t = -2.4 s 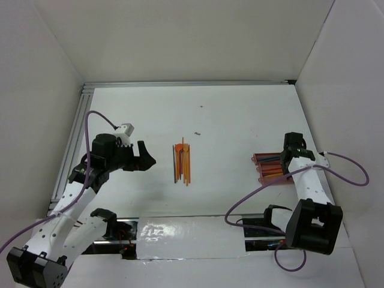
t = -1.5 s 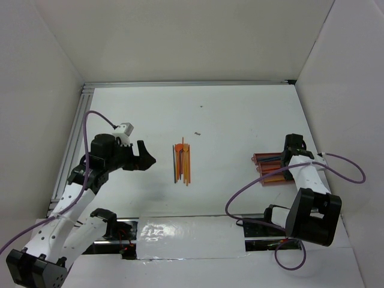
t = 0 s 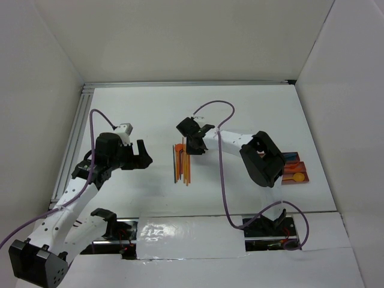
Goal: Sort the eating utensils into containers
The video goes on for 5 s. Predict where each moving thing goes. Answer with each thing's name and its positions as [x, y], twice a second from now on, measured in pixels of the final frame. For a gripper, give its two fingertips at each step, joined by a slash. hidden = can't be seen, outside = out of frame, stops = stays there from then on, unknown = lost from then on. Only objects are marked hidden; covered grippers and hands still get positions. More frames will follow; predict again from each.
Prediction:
orange knife: [190, 164] [188, 164] [188, 164] [188, 164] [194, 162] [200, 158] [232, 156] [277, 160] [284, 167] stops
robot's right gripper: [192, 153]/[194, 153] [189, 159]/[193, 159] [188, 157]/[192, 157] [189, 162]/[192, 162] [188, 166]/[191, 165] [190, 165]/[190, 165] [235, 134]/[235, 134] [279, 165]/[279, 165] [282, 165]/[282, 165] [282, 150]/[286, 159] [201, 134]/[211, 136]

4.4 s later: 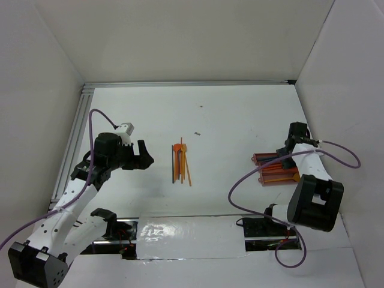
yellow fork: [187, 165] [187, 165] [187, 165] [187, 165] [196, 162] [216, 156] [267, 164] [282, 171] [284, 174] stops
robot's right gripper: [281, 159]/[284, 166] [209, 125]/[219, 128] [191, 156]/[199, 155] [187, 164]/[192, 163] [187, 168]/[190, 168] [210, 160]/[210, 160] [267, 159]/[267, 159] [289, 175]/[289, 175] [285, 175]/[285, 175] [283, 173]/[285, 177] [240, 122]/[250, 130]

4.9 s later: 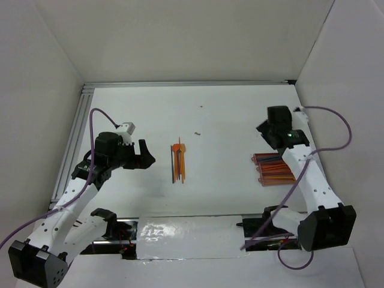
yellow fork: [184, 161] [184, 161] [184, 161] [184, 161] [186, 160] [228, 166] [274, 173] [284, 177] stops
robot's right gripper: [263, 129]/[271, 139] [187, 152]/[197, 152] [181, 153]/[188, 152] [184, 153]/[187, 153] [187, 151]/[187, 151] [251, 136]/[251, 136] [293, 171]/[293, 171] [296, 172]/[296, 172] [294, 172]/[295, 175] [283, 145]/[286, 151] [194, 149]/[200, 150]

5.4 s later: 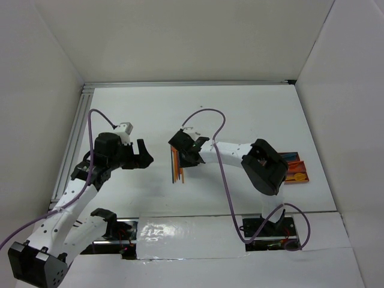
yellow chopstick: [182, 164] [182, 164] [189, 159] [265, 155] [273, 165] [281, 175] [279, 175] [278, 177] stops
robot's right gripper: [183, 164]/[188, 164] [182, 168]/[185, 168] [189, 162]/[189, 162] [263, 155]/[263, 155] [289, 175]/[289, 175] [280, 174]/[280, 174] [279, 173]/[279, 173] [278, 172]/[280, 180] [243, 122]/[254, 133] [247, 156]/[254, 164] [188, 149]/[196, 149]

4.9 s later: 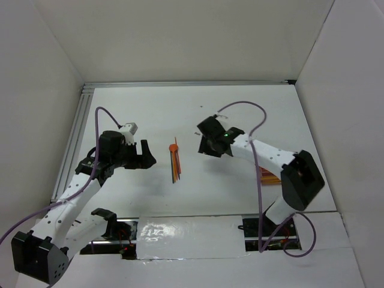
orange spoon: [175, 161] [175, 160] [176, 159] [193, 138] [254, 150] [279, 163] [282, 166] stops
robot's right gripper: [202, 151]/[210, 153] [172, 155]/[177, 155] [175, 155]/[175, 155] [188, 140]/[188, 140] [263, 147]/[263, 147] [290, 162]/[290, 162] [287, 165]/[287, 165] [288, 158]/[290, 167] [214, 126]/[223, 131] [176, 148]/[184, 148] [179, 151]/[184, 151]

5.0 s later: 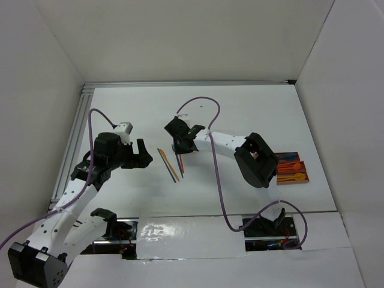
orange chopstick: [180, 155] [182, 155] [216, 139] [279, 154] [280, 163] [281, 166] stops
blue fork: [178, 160] [178, 160] [178, 160] [178, 160] [178, 160] [178, 160] [178, 160] [178, 160] [178, 160] [182, 159] [233, 142]
robot's right gripper: [179, 151]/[184, 151] [181, 155]/[182, 154] [214, 142]/[214, 142] [284, 158]/[284, 158] [286, 165]/[286, 165] [285, 164]/[286, 166] [272, 139]/[278, 149] [182, 144]/[192, 143] [171, 148]/[179, 146] [178, 152]/[178, 152] [228, 126]/[228, 126]

